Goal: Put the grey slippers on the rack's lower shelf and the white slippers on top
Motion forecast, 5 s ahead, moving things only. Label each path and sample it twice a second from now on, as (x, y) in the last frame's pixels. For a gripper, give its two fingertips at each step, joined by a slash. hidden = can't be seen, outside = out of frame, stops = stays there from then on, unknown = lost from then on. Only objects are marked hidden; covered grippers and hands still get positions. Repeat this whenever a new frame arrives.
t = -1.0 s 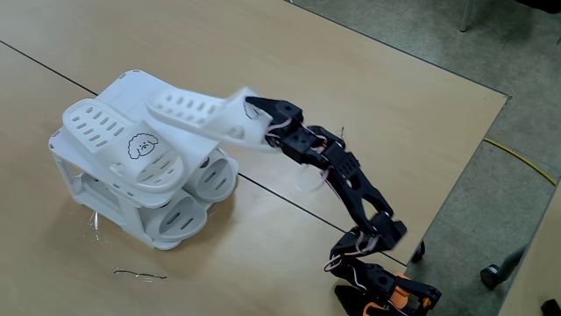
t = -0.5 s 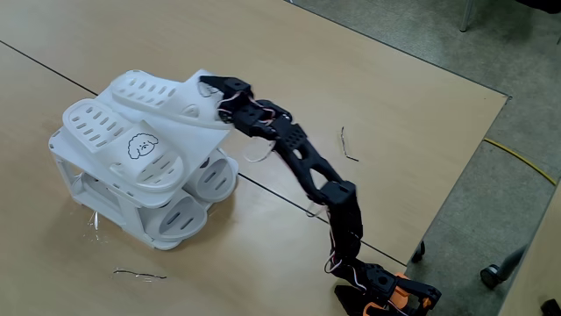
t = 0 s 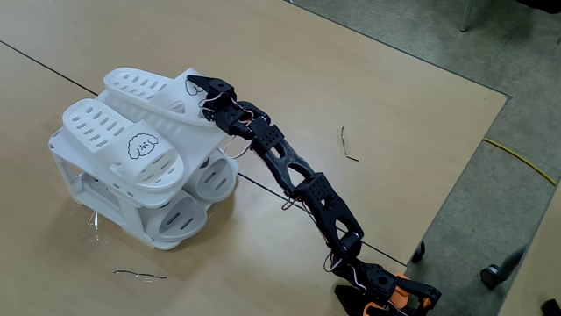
white slipper with dog print: (163, 97) (152, 105) (150, 108) (153, 109) stops
gripper: (190, 80)/(190, 81) (176, 90)/(176, 91) (178, 88)/(178, 94) (175, 91)/(175, 100) (173, 101)/(175, 117) (189, 101)/(191, 118) (227, 88)/(227, 89) (287, 137)/(287, 137) (379, 182)/(378, 181) (400, 200)/(400, 200) (401, 200)/(401, 200)

